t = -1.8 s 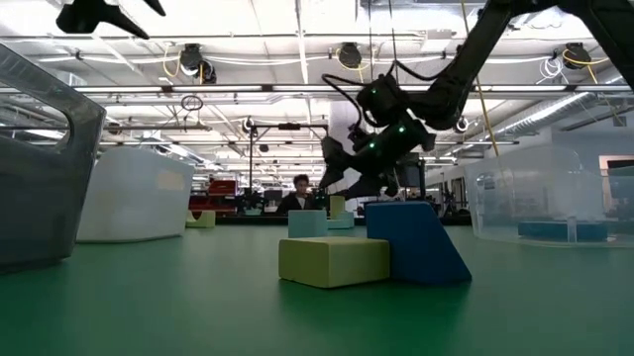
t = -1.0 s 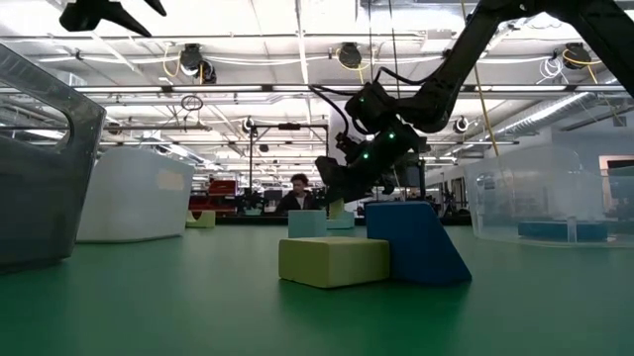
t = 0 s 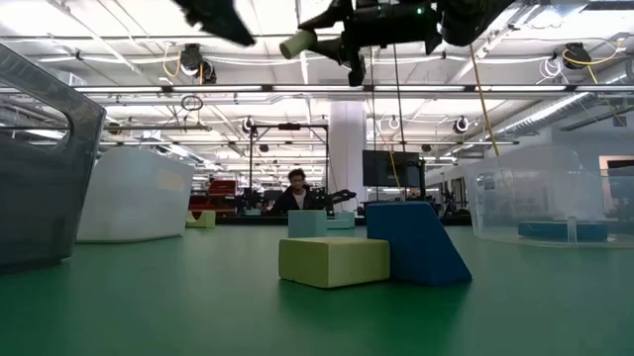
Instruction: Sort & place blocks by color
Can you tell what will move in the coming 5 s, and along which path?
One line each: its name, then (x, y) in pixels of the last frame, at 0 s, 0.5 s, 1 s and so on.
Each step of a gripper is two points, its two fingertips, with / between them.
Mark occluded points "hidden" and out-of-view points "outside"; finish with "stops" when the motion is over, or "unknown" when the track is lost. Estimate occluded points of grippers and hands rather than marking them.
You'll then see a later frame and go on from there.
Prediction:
green cylinder block: (298, 44) (296, 31) (294, 17) (294, 16) (291, 18) (252, 12) hidden hidden hidden hidden hidden
robot's left gripper: (249, 44)/(255, 42) (296, 15)/(305, 14) (289, 18)/(300, 19) (291, 20)/(299, 19) (292, 15)/(300, 14) (265, 39)/(272, 29) outside outside outside (139, 49)/outside (252, 13)/outside
robot's right gripper: (302, 32)/(305, 44) (300, 15)/(303, 28) outside/(299, 11) outside/(299, 10) outside/(302, 21) (350, 20)/(364, 63) (364, 25)/(380, 69) (363, 24)/(380, 69) (363, 24)/(380, 69) (363, 24)/(380, 69) outside/(366, 47)

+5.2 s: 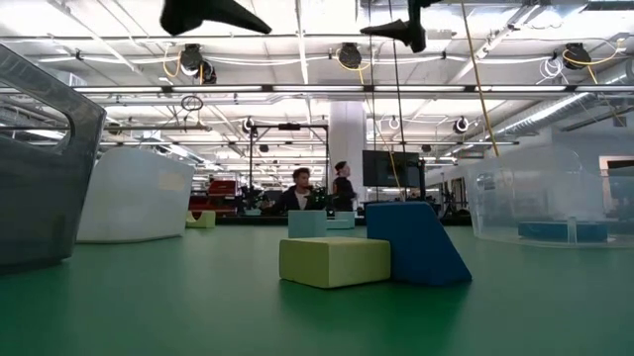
light blue cube: (307, 225) (307, 225) (307, 225) (305, 225) (297, 225) (314, 127) (332, 28) hidden (339, 3) (339, 9) (341, 17)
robot's left gripper: (273, 29)/outside (303, 79)/(333, 42) (319, 150)/(356, 132) (309, 213)/(349, 207) (289, 235)/(318, 238) (324, 175)/(336, 170) (344, 18)/(353, 5) outside outside (344, 22)/(352, 15) (342, 21)/(355, 10)
robot's right gripper: outside/(359, 29) outside/(356, 21) (382, 10)/(389, 62) (392, 35)/(403, 79) (392, 35)/(403, 79) (390, 34)/(405, 80) outside/(382, 52) outside/(351, 18) outside/(342, 24) outside/(325, 29) outside/(325, 19)

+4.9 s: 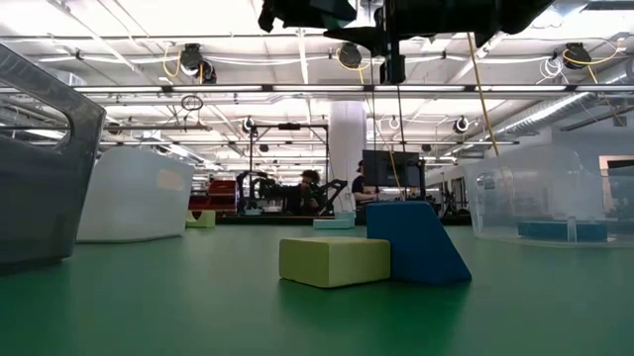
light blue cube: (339, 14) (350, 32) (406, 29) hidden hidden hidden hidden hidden hidden hidden hidden
robot's left gripper: (343, 22)/(352, 15) (333, 32)/(361, 3) (304, 75)/(329, 56) (283, 97)/(305, 87) (283, 102)/(306, 94) (280, 100)/(305, 95) (232, 130)/(254, 138) (155, 146)/(181, 162) (149, 173)/(184, 182) (153, 201)/(191, 203) (156, 218)/(194, 218)
robot's right gripper: outside/(325, 21) (336, 13)/(339, 38) outside outside outside outside outside outside/(514, 34) (418, 26)/(420, 82) (391, 32)/(387, 78) (376, 40)/(376, 77)

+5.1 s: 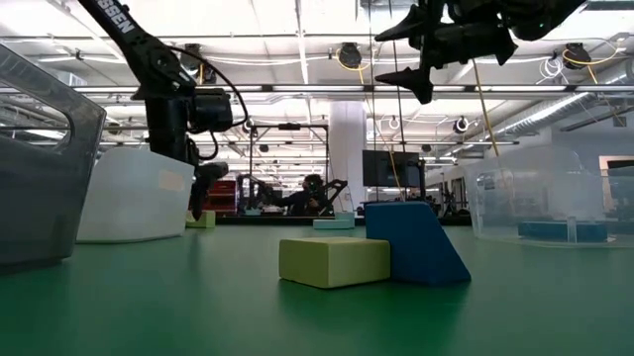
small dark blue block: hidden hidden hidden hidden (270, 95) (292, 14) (309, 5) (318, 6) (319, 7) (349, 24) (459, 80)
robot's left gripper: (159, 220)/(197, 218) (170, 220)/(187, 220) (161, 234)/(182, 235) (174, 225)/(188, 225) (270, 106)/(278, 94) (296, 22)/(298, 5) (314, 7)/outside (324, 9)/outside (324, 7)/outside (322, 31)/outside (304, 100)/(319, 71)
robot's right gripper: (374, 40)/(375, 77) (373, 41)/(374, 77) (373, 41)/(374, 77) (373, 42)/(375, 78) (364, 33)/(363, 61) outside outside/(314, 2) outside/(309, 12) (308, 1)/(308, 14) (331, 25)/(330, 39) (452, 73)/(452, 92)

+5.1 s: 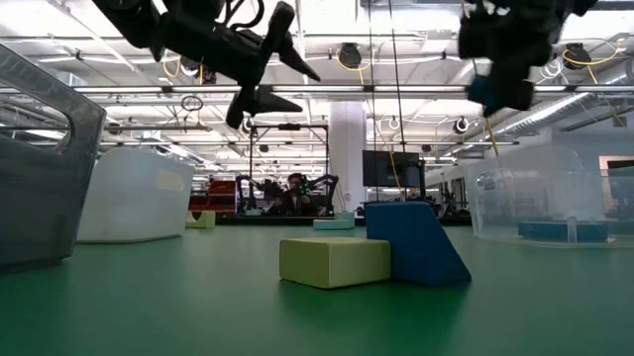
small dark blue block: (481, 91) (553, 164) (575, 220) stops
green arch block: (199, 219) (199, 219) (199, 219) (199, 219) (201, 219) (209, 219) (219, 219) (222, 219) (225, 219) (225, 219) (235, 157)
robot's left gripper: (303, 106)/(318, 79) (277, 150)/(296, 134) (233, 168)/(247, 165) (209, 177)/(203, 185) (210, 205)/(201, 214) (210, 217)/(203, 226) (211, 218)/(205, 223) (215, 224)/(216, 227) (223, 222)/(232, 222) (211, 233)/(221, 234) (228, 183)/(237, 180)
robot's right gripper: (486, 82)/(486, 102) (560, 94)/(554, 122) (500, 77)/(505, 116) (435, 110)/(450, 141) (419, 139)/(436, 166) (415, 141)/(432, 167) (413, 141)/(430, 166) (408, 138)/(424, 164) stops

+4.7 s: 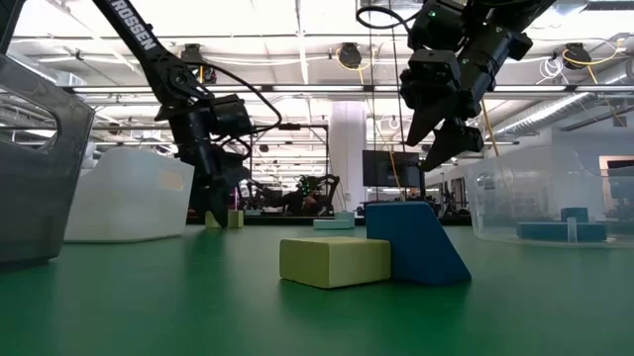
green arch block: (224, 219) (243, 117) hidden hidden hidden hidden hidden hidden hidden hidden hidden
robot's left gripper: (214, 227)/(222, 227) (240, 143)/(249, 136) (233, 22)/outside outside outside outside outside (146, 8)/outside outside (226, 6)/outside (228, 10)/outside
robot's right gripper: (410, 139)/(425, 164) (388, 129)/(400, 153) (349, 96)/(358, 111) (348, 94)/(357, 109) (346, 107)/(357, 118) (335, 158)/(348, 163) (331, 175)/(341, 180) (323, 199)/(331, 201) (323, 211)/(331, 219) (334, 234)/(339, 238) (347, 248)/(348, 245)

